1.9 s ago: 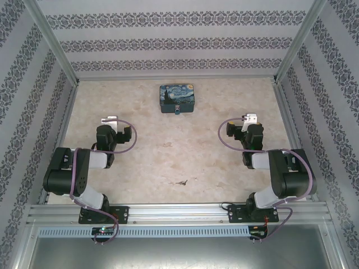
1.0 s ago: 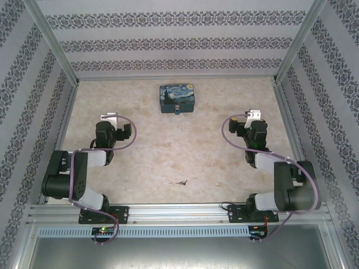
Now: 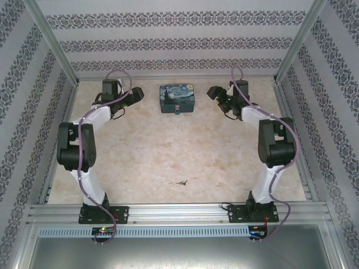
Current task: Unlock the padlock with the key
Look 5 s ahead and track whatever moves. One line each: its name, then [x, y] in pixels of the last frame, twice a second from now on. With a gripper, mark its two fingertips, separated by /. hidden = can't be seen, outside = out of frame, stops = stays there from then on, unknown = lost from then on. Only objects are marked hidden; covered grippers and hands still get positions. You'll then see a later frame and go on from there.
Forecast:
Starry Night tin box: [177, 99] [177, 99] [177, 110] [177, 121] [177, 129] stops
small blue padlock: [177, 112] [177, 112] [177, 124] [176, 136] [177, 144] stops
robot's left gripper: [127, 100]/[141, 94] [152, 98]/[163, 89] [160, 98]/[171, 89] [160, 115]/[172, 107] [159, 133]/[173, 126] [158, 131]/[171, 124] [144, 132]/[158, 123] [143, 136]/[157, 128] stops
robot's right gripper: [209, 93]/[216, 102] [194, 90]/[200, 98] [190, 93]/[194, 99] [189, 110]/[194, 115] [188, 126]/[195, 132] [194, 124]/[204, 131] [184, 166]/[195, 163] [180, 183]/[187, 176] [180, 184]/[186, 176] [181, 183]/[185, 177] [179, 177]/[179, 177]

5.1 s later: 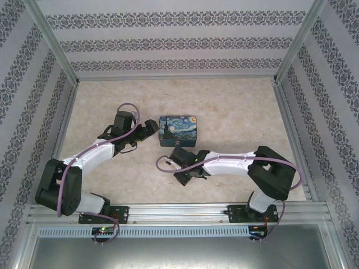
robot's right gripper: [180, 175]/[180, 175] [184, 162]/[184, 162] [181, 168]/[191, 164] [183, 170]/[194, 167] [179, 168]/[189, 166] [179, 169]/[188, 167] [178, 176]/[185, 173] [181, 179]/[188, 176] [178, 178]/[186, 173] [178, 178]/[185, 174] [179, 176]/[179, 176]

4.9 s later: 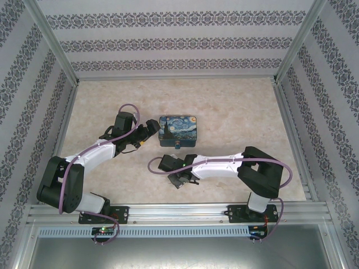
small metal keys: hidden hidden hidden hidden [181, 129] [180, 127] [179, 126] [179, 126] [179, 126] [179, 126] [179, 121]
robot's left gripper: [147, 138]/[159, 128] [147, 138]/[160, 128] [148, 138]/[160, 128] [159, 136]/[169, 125] [171, 124]/[173, 114] [175, 121]/[176, 115] [178, 120]/[179, 116] [179, 119]/[179, 117] [179, 119]/[179, 117] [179, 119]/[179, 118] [180, 111]/[180, 111]
robot's right gripper: [179, 177]/[180, 176] [180, 173]/[181, 173] [184, 163]/[184, 163] [188, 146]/[189, 146] [185, 129]/[186, 129] [184, 122]/[184, 123] [182, 124]/[182, 124] [182, 124]/[182, 124] [182, 124]/[182, 124] [182, 124]/[183, 125] [193, 120]/[202, 130]

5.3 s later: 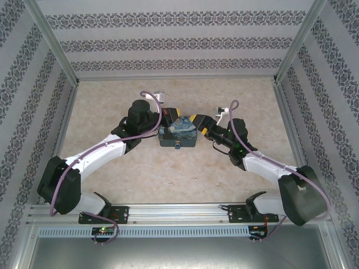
small metal keys: [179, 117] [179, 114] [179, 112] [178, 110] [178, 110] [177, 110] [180, 112] [187, 120] [187, 126] stops
robot's left gripper: [179, 111]/[179, 111] [178, 105]/[178, 105] [177, 100]/[177, 100] [178, 100]/[178, 100] [178, 100]/[178, 100] [177, 101]/[177, 101] [172, 105]/[178, 101] [158, 122]/[173, 117] [163, 148]/[177, 149] [169, 152]/[181, 154] [171, 149]/[183, 152]
robot's right gripper: [191, 118]/[196, 124] [189, 112]/[190, 115] [183, 107]/[183, 109] [179, 106]/[179, 108] [178, 107]/[178, 108] [178, 108]/[178, 108] [182, 109]/[182, 109] [189, 117]/[189, 117] [189, 127]/[189, 127] stops

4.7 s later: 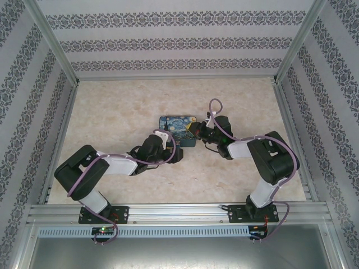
Starry Night tin box: [178, 131] [178, 130] [179, 129] [179, 128] [179, 128] [179, 128] [179, 128] [179, 127] [182, 129] [184, 130] [185, 129]
small metal keys: [186, 128] [186, 127] [186, 126] [186, 125] [186, 125] [186, 125] [186, 125] [186, 125] [191, 134] [195, 145] [193, 148]
robot's left gripper: [171, 150]/[182, 152] [172, 148]/[184, 151] [177, 144]/[188, 147] [181, 144]/[191, 145] [181, 143]/[190, 142] [180, 144]/[186, 142] [181, 144]/[184, 143] [182, 143]/[183, 143] [183, 145]/[184, 145] [183, 144]/[184, 144] [185, 142]/[185, 141]
robot's right gripper: [187, 127]/[188, 127] [187, 126]/[187, 126] [188, 125]/[188, 125] [188, 124]/[188, 125] [188, 124]/[188, 124] [188, 124]/[188, 124] [187, 124]/[188, 124] [188, 123]/[188, 124] [190, 124]/[191, 124] [200, 149]/[200, 149] [196, 154]/[197, 154]

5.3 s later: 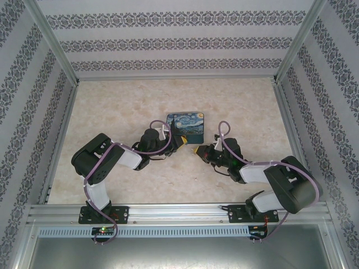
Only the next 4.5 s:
Starry Night tin box: [186, 128] [186, 128] [185, 127] [185, 127] [185, 127] [186, 126] [185, 124] [183, 122] [182, 120] [182, 120]
small blue padlock: [186, 142] [187, 142] [187, 141] [187, 141] [187, 141] [187, 140] [187, 138] [186, 135] [186, 134] [186, 132]
small metal keys: [192, 150] [191, 146] [190, 143] [190, 142] [190, 142] [190, 141] [190, 139] [189, 137] [189, 135] [189, 133]
robot's left gripper: [185, 142]/[186, 141] [185, 141]/[186, 141] [185, 141]/[185, 140] [185, 141]/[185, 140] [185, 141]/[185, 140] [186, 139]/[186, 138] [185, 138]/[185, 137] [184, 135]/[184, 135] [183, 133]/[183, 132] [184, 132]/[184, 131]
robot's right gripper: [195, 150]/[195, 151] [193, 146]/[193, 147] [192, 143]/[192, 144] [192, 143]/[192, 143] [191, 143]/[192, 144] [192, 141]/[192, 141] [192, 139]/[192, 139] [191, 136]/[191, 136] [190, 132]/[190, 133] [190, 130]/[190, 130]

